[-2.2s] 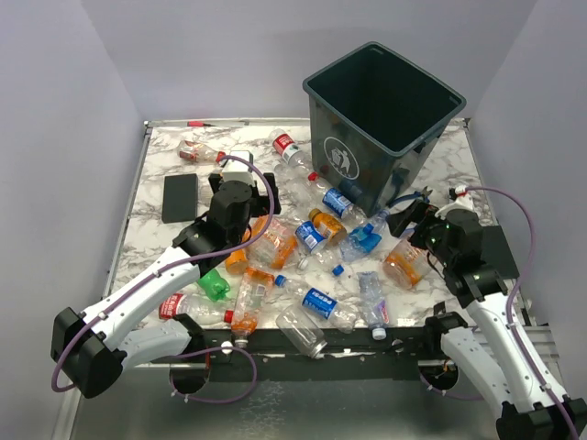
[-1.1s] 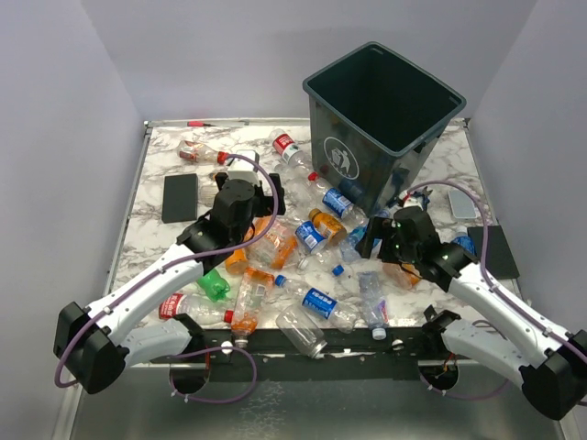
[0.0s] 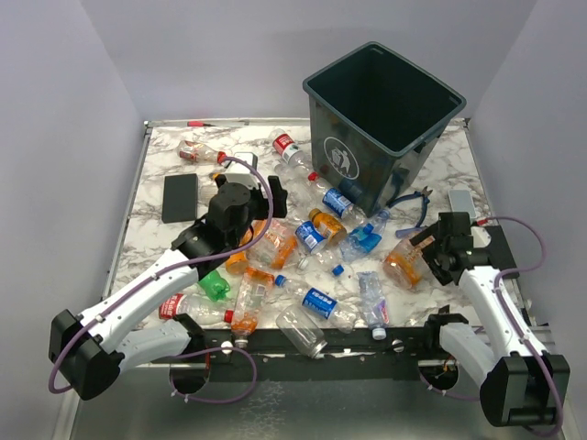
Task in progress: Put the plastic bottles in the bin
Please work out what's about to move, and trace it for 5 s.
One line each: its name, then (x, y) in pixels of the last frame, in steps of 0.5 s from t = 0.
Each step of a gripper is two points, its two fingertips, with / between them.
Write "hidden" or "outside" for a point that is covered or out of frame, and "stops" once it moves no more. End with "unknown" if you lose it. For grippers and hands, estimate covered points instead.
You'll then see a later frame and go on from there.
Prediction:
large orange-label bottle: (412, 258) (408, 255) (407, 244) (401, 230) (390, 215) (368, 184) (344, 184) (342, 196) (331, 202) (330, 203) (350, 163)
robot's left gripper: (252, 189)/(286, 191) (257, 191)/(290, 195) (258, 192)/(291, 196) (298, 202)/(321, 216) (337, 202)/(343, 223) (346, 188)/(350, 219) (340, 184)/(348, 204) (337, 195)/(343, 212) (324, 199)/(332, 218) (323, 200)/(332, 218) (304, 186)/(326, 216)
robot's right gripper: (416, 244)/(434, 271) (404, 243)/(418, 268) (412, 245)/(420, 258) (391, 236)/(400, 234) (391, 217)/(393, 206) (357, 187)/(357, 173) (340, 187)/(341, 173) (352, 178)/(361, 151) (339, 151)/(355, 136) (320, 167)/(331, 158) (342, 133)/(351, 128)

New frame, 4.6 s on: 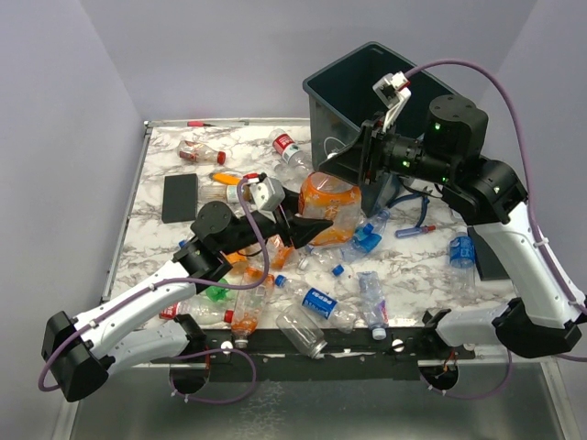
large orange-label bottle: (330, 203) (355, 152) (380, 101) (393, 121) hidden (383, 152) (381, 150) (379, 147) stops
robot's left gripper: (322, 201)/(332, 219) (285, 179)/(311, 206) (236, 177)/(272, 186) (225, 177)/(263, 183) (232, 183)/(269, 187) (229, 183)/(265, 180) (205, 193)/(235, 182) (235, 203)/(267, 203) (278, 225)/(310, 225) (291, 237)/(317, 223) (298, 232)/(321, 217)
robot's right gripper: (320, 166)/(327, 161) (367, 95)/(378, 91) (409, 30)/(424, 33) (386, 44)/(421, 57) (397, 83)/(432, 93) (404, 197)/(429, 198) (391, 227)/(412, 234) (380, 238)/(401, 245) stops

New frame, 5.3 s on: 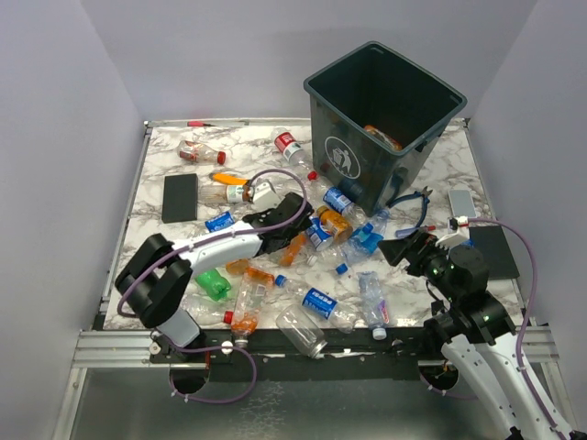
Pepsi bottle: (320, 238) (320, 238) (321, 238) (321, 238) (321, 239) (317, 242) (315, 240) (314, 223) (300, 178) (300, 154) (296, 147)
robot's left gripper: (278, 234)/(302, 219) (280, 219)/(307, 204) (294, 229)/(325, 216) (309, 234)/(336, 220) (308, 239)/(332, 223) (303, 238)/(322, 225) (304, 242)/(318, 234) (306, 216)/(317, 209) (291, 167)/(298, 157) (300, 144)/(304, 135) (294, 139)/(298, 130)
robot's right gripper: (379, 241)/(400, 249) (381, 241)/(401, 250) (379, 244)/(400, 254) (379, 245)/(399, 255) (379, 244)/(400, 254) (379, 245)/(399, 254) (379, 245)/(399, 254) (387, 233)/(408, 238) (386, 215)/(400, 204) (363, 177)/(373, 168) (323, 185)/(334, 177)

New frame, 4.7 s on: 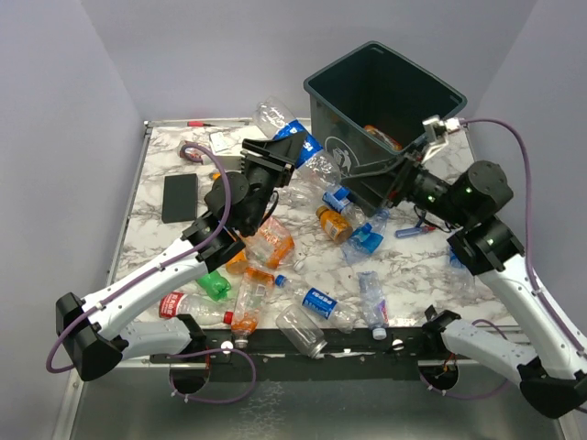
Pepsi bottle: (301, 148) (293, 147) (295, 136) (336, 95) (375, 85) (377, 134) hidden hidden hidden hidden hidden
robot's left gripper: (300, 141)/(304, 132) (289, 137)/(292, 128) (286, 138)/(290, 130) (236, 144)/(262, 127) (200, 183)/(237, 169) (202, 183)/(241, 171) (210, 183)/(249, 173) (262, 183)/(299, 190) (261, 192)/(297, 200) stops
robot's right gripper: (341, 180)/(352, 170) (322, 185)/(333, 178) (321, 189)/(322, 188) (378, 120)/(386, 118) (382, 127)/(392, 127) (379, 110)/(413, 114) (371, 173)/(396, 164) (362, 229)/(383, 233) (369, 242)/(386, 254) (379, 233)/(388, 242) (382, 229)/(382, 229)

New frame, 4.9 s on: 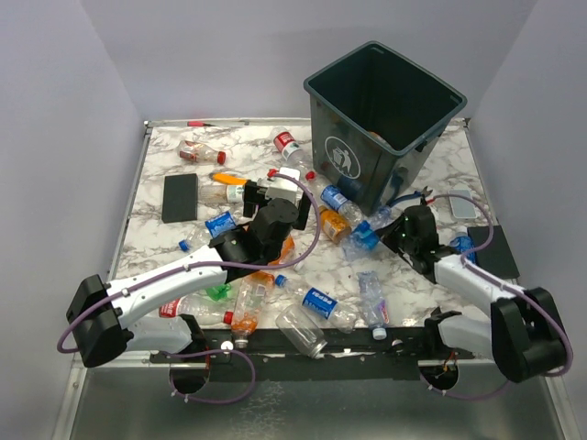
crushed light-blue-label bottle: (365, 236) (365, 225) (362, 236) (362, 228) (361, 214) (360, 212) (349, 208) (338, 201) (337, 200) (344, 182) (389, 106)
robot's left gripper: (262, 194)/(297, 201) (265, 195)/(301, 205) (317, 215)/(338, 243) (333, 223)/(344, 253) (354, 211)/(363, 239) (366, 220)/(369, 233) (348, 217)/(352, 224) (337, 212)/(342, 219) (335, 212)/(340, 219) (311, 189)/(338, 215) (248, 183)/(286, 195)
robot's right gripper: (378, 232)/(379, 233) (376, 219)/(376, 219) (368, 232)/(368, 232) (374, 215)/(374, 214) (369, 202)/(369, 202) (369, 197)/(369, 194) (383, 189)/(396, 161) (355, 167)/(370, 154) (339, 166)/(347, 161) (350, 152)/(355, 150) (436, 55)/(447, 57)

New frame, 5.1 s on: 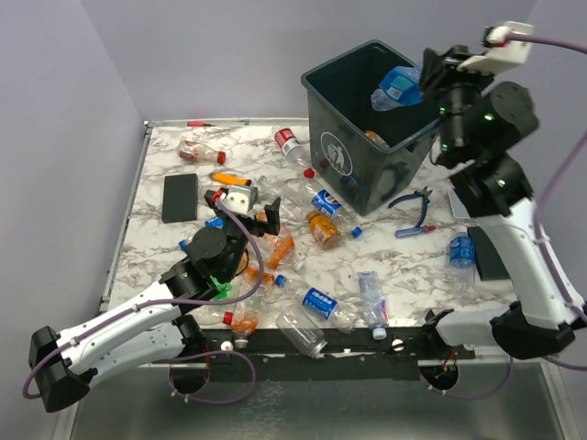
crushed light-blue-label bottle: (401, 87) (389, 105) hidden hidden hidden hidden hidden hidden hidden hidden hidden
crushed clear bottle with white cap: (373, 303) (373, 303) (373, 303) (373, 303) (373, 303) (373, 303) (371, 297) (362, 262) (353, 227) (346, 204) (344, 197)
robot's left gripper: (240, 187)/(278, 197) (221, 187)/(261, 192) (224, 188)/(263, 193) (237, 190)/(275, 198) (248, 194)/(285, 204) (256, 196)/(291, 207) (258, 198)/(293, 209) (257, 198)/(292, 209) (288, 199)/(317, 221) (328, 199)/(346, 230) (334, 209)/(350, 234)
robot's right gripper: (430, 49)/(443, 51) (403, 67)/(413, 69) (379, 71)/(415, 80) (382, 149)/(409, 140) (370, 237)/(393, 248) (364, 268)/(389, 282) (357, 285)/(385, 292) (362, 278)/(376, 281) (358, 204)/(367, 201) (343, 179)/(350, 171) (343, 176)/(348, 167)

